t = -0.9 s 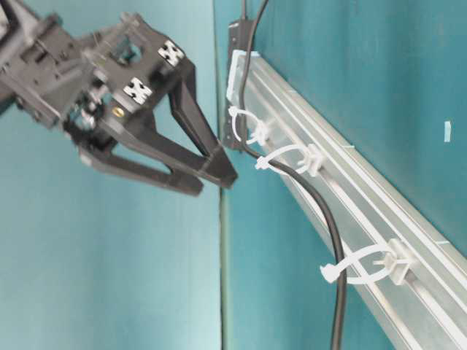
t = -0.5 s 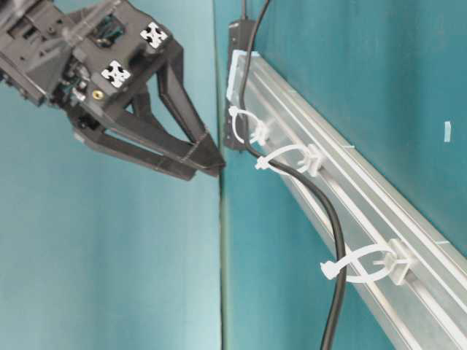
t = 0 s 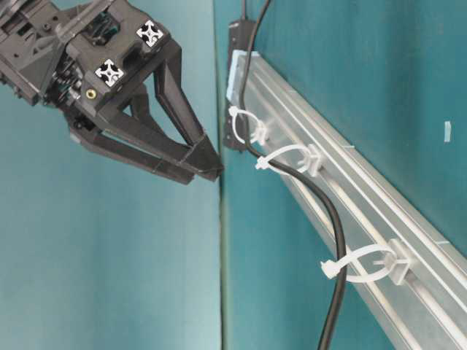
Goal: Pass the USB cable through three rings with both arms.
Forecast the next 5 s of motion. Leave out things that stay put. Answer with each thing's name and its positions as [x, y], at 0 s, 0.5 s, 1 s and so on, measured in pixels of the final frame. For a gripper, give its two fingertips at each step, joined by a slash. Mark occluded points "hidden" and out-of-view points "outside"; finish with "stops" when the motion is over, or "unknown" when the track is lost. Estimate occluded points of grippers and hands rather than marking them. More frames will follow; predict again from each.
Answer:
left gripper: [220, 174]/[190, 180] [220, 174]/[191, 181] [206, 160]/[180, 166] [192, 145]/[168, 151] [173, 125]/[153, 131] [147, 96]/[130, 104] [109, 75]/[97, 83] [81, 62]/[72, 67] [60, 50]/[52, 52] [7, 39]/[1, 39] outside

